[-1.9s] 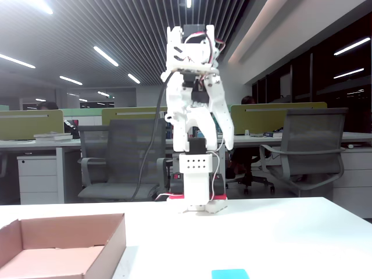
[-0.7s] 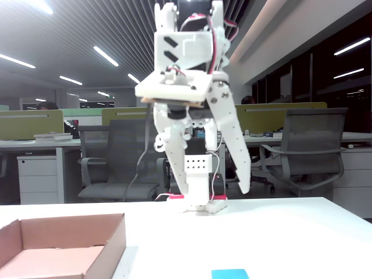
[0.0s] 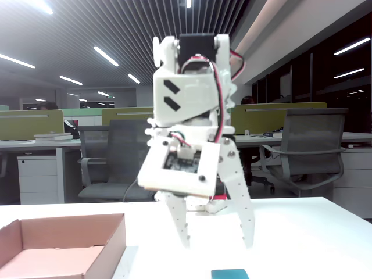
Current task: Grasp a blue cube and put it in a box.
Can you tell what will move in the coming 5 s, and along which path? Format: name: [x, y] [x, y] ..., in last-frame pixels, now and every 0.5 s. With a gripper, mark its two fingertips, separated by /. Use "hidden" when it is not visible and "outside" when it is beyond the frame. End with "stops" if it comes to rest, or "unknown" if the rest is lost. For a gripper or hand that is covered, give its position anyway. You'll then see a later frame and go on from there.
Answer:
blue cube: [230, 278] [230, 278] [230, 278] [230, 278] [230, 278] [229, 277] [224, 270] [205, 237] [149, 203] [81, 181] [55, 200]
white robot gripper: [187, 247]/[249, 247] [191, 258]/[256, 258] [196, 270]/[264, 270] [200, 278]/[268, 278] [202, 278]/[258, 278] [204, 278]/[256, 278] [202, 272]/[250, 272] [183, 236]/[230, 238] [131, 200]/[167, 204] [71, 177]/[90, 183] [48, 196]/[58, 202]

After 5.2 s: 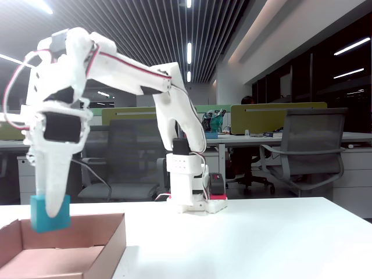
blue cube: [50, 213] [45, 257] stops
white robot gripper: [44, 209]/[52, 216] [40, 254]/[46, 266] [41, 257]/[47, 269] [42, 259]/[48, 271] [41, 259]/[50, 273] [39, 253]/[48, 266] [30, 228]/[35, 238] [26, 207]/[27, 214] [32, 185]/[36, 189] [44, 162]/[53, 162] [83, 145]/[107, 143]

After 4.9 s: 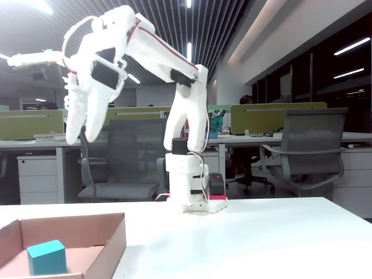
white robot gripper: [70, 144]/[90, 141] [132, 151]/[173, 150] [171, 174]/[212, 172] [181, 196]/[221, 195] [189, 215]/[228, 214] [191, 218]/[229, 217] stops

